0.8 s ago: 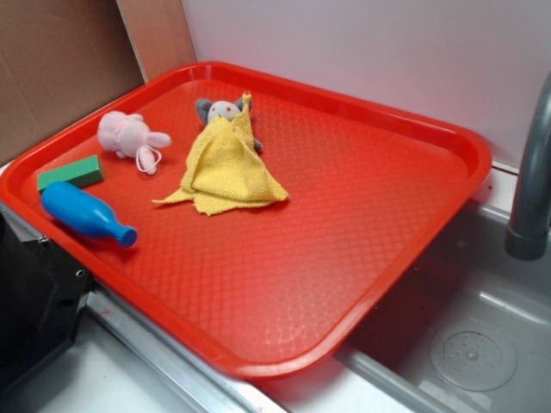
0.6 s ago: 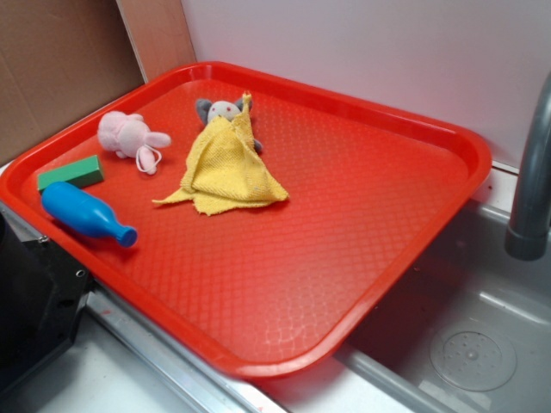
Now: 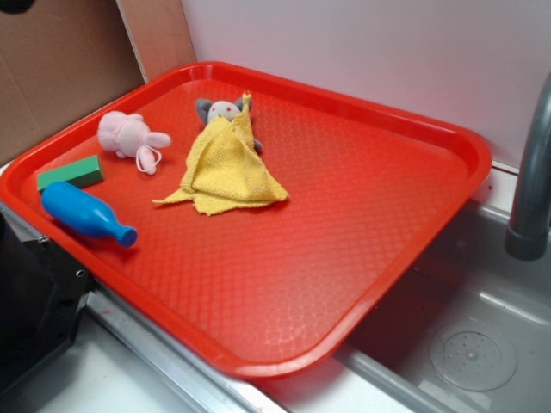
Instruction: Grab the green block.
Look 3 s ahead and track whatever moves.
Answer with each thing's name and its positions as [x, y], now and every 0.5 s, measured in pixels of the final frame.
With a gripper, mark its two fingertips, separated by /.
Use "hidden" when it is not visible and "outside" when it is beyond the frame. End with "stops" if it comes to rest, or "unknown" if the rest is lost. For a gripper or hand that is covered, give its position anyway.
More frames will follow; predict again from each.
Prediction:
green block: [71, 176] [71, 176] [71, 176] [70, 176] [69, 176] [75, 170] [72, 150]
robot's right gripper: outside/[26, 1] [21, 50]/[43, 72] [47, 113]/[72, 138] [48, 149]/[77, 176] [55, 160]/[86, 187] [72, 161]/[93, 181] [75, 141]/[99, 162]

